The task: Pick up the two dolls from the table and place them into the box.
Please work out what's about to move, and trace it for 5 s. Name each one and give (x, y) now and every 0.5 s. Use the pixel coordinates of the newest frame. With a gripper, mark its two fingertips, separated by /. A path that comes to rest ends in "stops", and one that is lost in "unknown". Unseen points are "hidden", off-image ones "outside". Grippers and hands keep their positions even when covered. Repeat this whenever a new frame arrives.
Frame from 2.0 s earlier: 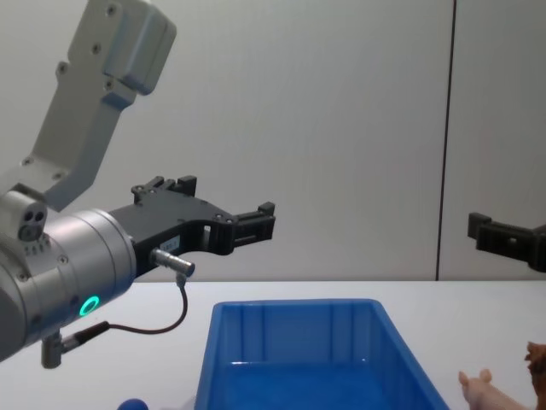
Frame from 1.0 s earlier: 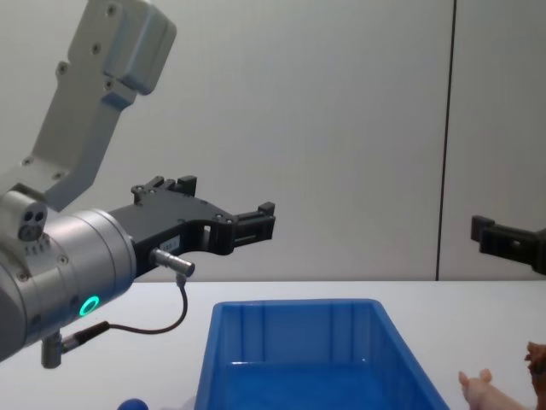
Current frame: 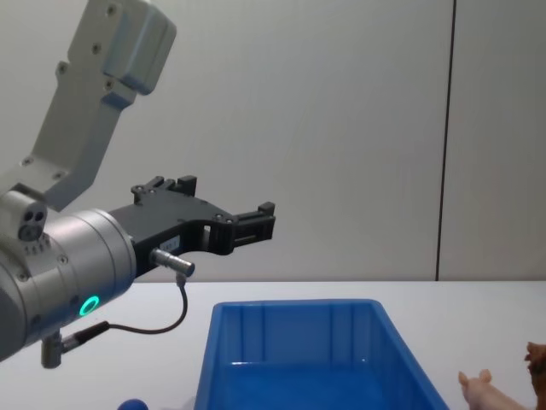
brown toy lion: (544, 384) (544, 384) (544, 384) (544, 381) (543, 327) (493, 245) (427, 280) (359, 344) (292, 408) stops
right gripper: outside outside outside outside outside (477, 259)/(505, 248) (432, 267)/(471, 252) (375, 277)/(429, 258) (319, 287)/(387, 263) (409, 290)/(479, 266) (462, 333)/(535, 309)

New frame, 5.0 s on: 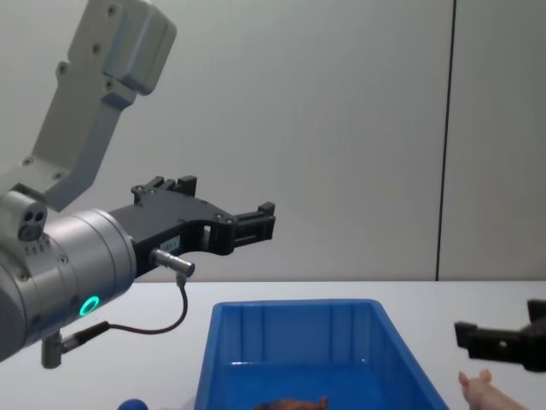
pink toy pig: (496, 402) (496, 402) (496, 402) (498, 395) (483, 333) (430, 296) (362, 345) (305, 384) (297, 384) stops
left gripper: (189, 184)/(268, 213) (189, 184)/(268, 213) (189, 184)/(268, 213) (189, 184)/(268, 213) (189, 184)/(268, 213) (189, 184)/(268, 213) (189, 184)/(268, 213) (189, 184)/(268, 213) (189, 184)/(268, 213) (163, 201)/(243, 232) (133, 228)/(214, 259)
right gripper: (462, 333)/(535, 309) (479, 401)/(544, 378) (492, 408)/(535, 405) (494, 408)/(528, 406) (474, 354)/(506, 342) (425, 298)/(463, 285) (373, 307)/(428, 291) (346, 313)/(414, 294) (419, 307)/(487, 286) (444, 303)/(512, 283) (464, 301)/(533, 281)

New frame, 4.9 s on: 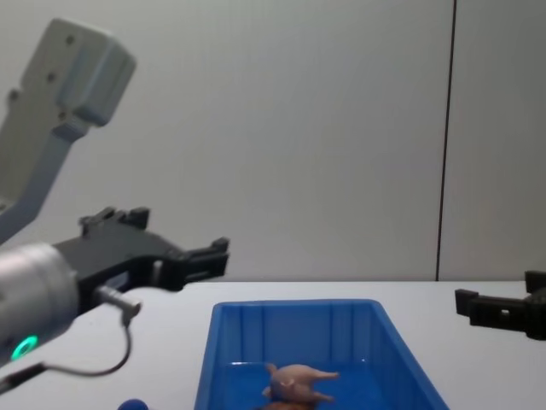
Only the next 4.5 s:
blue toy figure: (132, 408) (132, 408) hidden (132, 408) (132, 408) (129, 397) (145, 355) (191, 268) (231, 330) (254, 389)
left gripper: (142, 215)/(223, 248) (95, 278)/(179, 305) (77, 348)/(161, 370) (84, 394)/(167, 408) (100, 408)/(164, 408) (106, 395)/(158, 401) (128, 349)/(171, 360) (175, 260)/(213, 271) (226, 225)/(285, 248) (258, 213)/(333, 243)

